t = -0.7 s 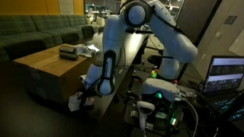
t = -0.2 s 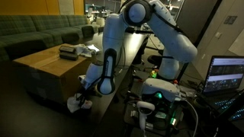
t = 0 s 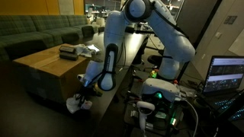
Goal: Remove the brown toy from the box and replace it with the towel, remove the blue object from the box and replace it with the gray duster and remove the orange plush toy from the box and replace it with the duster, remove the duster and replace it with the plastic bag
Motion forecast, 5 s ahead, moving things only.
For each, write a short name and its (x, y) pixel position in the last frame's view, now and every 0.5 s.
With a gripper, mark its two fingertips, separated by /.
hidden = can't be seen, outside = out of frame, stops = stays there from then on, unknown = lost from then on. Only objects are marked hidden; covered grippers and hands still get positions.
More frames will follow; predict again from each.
white plastic bag: (78, 104) (79, 98) (78, 88) (75, 74) (68, 63) (61, 56) (58, 58) (56, 61) stops
gripper: (80, 105)/(80, 106) (82, 100)/(82, 100) (81, 90)/(81, 90) (77, 76)/(77, 76) (70, 65)/(70, 65) (63, 58)/(63, 58) (60, 61)/(60, 61) (58, 64)/(58, 64) (58, 62)/(57, 63) (59, 56)/(56, 62) (59, 49)/(55, 55)

